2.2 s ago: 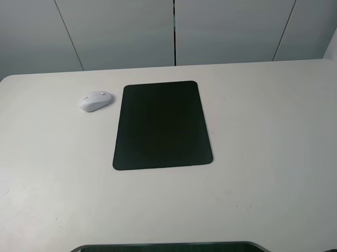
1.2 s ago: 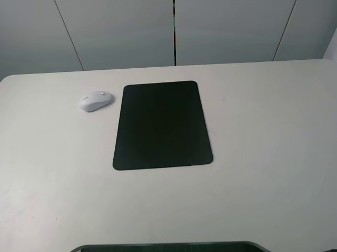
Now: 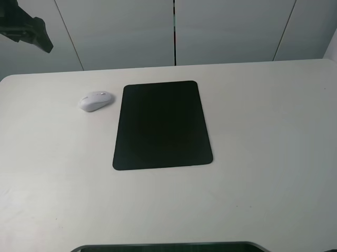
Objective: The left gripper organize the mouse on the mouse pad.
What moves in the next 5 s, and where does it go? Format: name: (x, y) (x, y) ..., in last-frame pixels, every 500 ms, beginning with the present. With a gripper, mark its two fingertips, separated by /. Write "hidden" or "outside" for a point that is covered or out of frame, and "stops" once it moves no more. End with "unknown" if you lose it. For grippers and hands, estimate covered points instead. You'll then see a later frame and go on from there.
left gripper: (50, 52)/(42, 41) (71, 73)/(62, 61) (89, 97)/(80, 83) (91, 102)/(82, 88) (93, 106)/(84, 92) (94, 109)/(85, 95) (96, 109)/(87, 95) (98, 113)/(89, 97) (98, 112)/(90, 98) (97, 111)/(91, 99) (98, 108)/(92, 96)

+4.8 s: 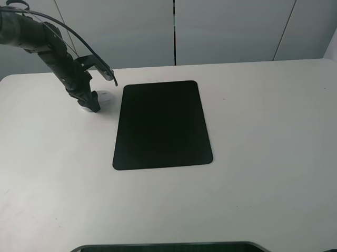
white computer mouse: (97, 101) (100, 92) (121, 100) (141, 105) (157, 105) (161, 111) (161, 113) stops
left gripper: (97, 111)/(91, 99) (101, 103)/(94, 90) (126, 108)/(111, 103) (151, 111)/(129, 112) (169, 110)/(146, 113) (173, 115)/(150, 118) (175, 114)/(146, 118) (165, 100)/(134, 104) (128, 82)/(96, 85) (79, 79)/(50, 80) (38, 81)/(17, 81)

